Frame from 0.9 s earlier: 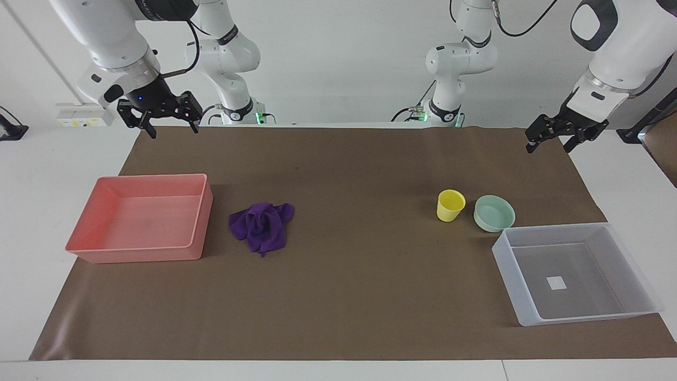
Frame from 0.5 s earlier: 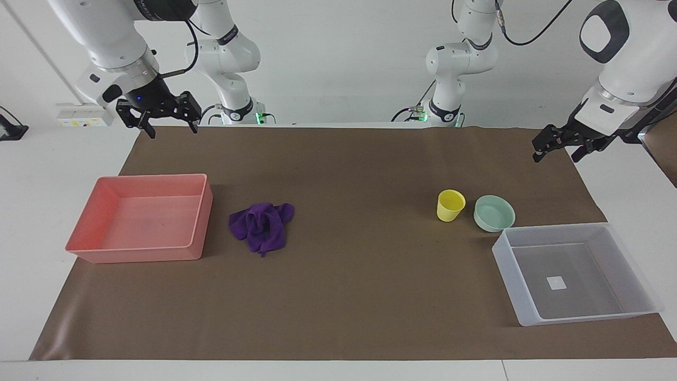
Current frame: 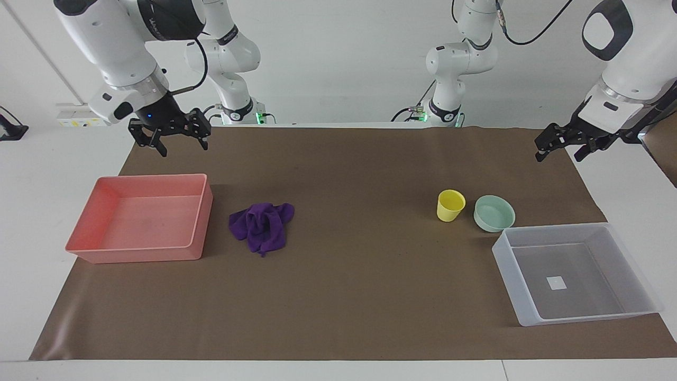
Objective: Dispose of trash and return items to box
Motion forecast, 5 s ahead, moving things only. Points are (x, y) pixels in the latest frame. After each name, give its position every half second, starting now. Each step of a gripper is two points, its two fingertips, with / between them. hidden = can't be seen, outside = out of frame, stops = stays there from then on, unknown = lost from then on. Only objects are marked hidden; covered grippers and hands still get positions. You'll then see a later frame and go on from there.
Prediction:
purple cloth: (261, 226) (261, 226) (261, 226) (262, 226) (261, 225) (236, 208) (178, 196) (159, 200) (170, 214) (172, 219) (172, 219)
mint green bowl: (494, 213) (494, 213) (494, 213) (492, 213) (512, 196) (547, 237) (553, 272) (555, 287) stops
robot's left gripper: (542, 158)/(578, 157) (530, 176)/(563, 174) (495, 199)/(521, 196) (493, 214)/(511, 212) (519, 200)/(520, 200) (566, 233)/(567, 233) (571, 278)/(578, 276) (528, 195)/(557, 189) (464, 186)/(490, 182) (459, 198)/(483, 194) (464, 204)/(468, 203)
robot's right gripper: (166, 153)/(204, 147) (214, 197)/(249, 191) (253, 229)/(285, 224) (255, 231)/(277, 228) (262, 224)/(265, 224) (235, 201)/(238, 201) (162, 183)/(165, 183) (151, 197)/(153, 196) (157, 204)/(168, 203) (158, 195)/(189, 193) (157, 163)/(191, 161)

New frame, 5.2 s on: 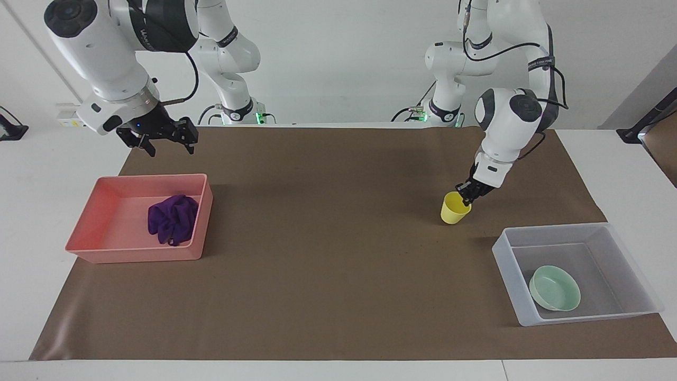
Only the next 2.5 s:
yellow cup: (456, 207) (526, 239) (561, 271) (557, 280) stops
robot's left gripper: (468, 205)/(468, 205) (548, 225)/(549, 224) (572, 270)/(573, 270) (549, 248)/(568, 237) (516, 161)/(547, 158) (551, 152)/(584, 148)
robot's right gripper: (155, 153)/(190, 151) (153, 129)/(192, 126) stops

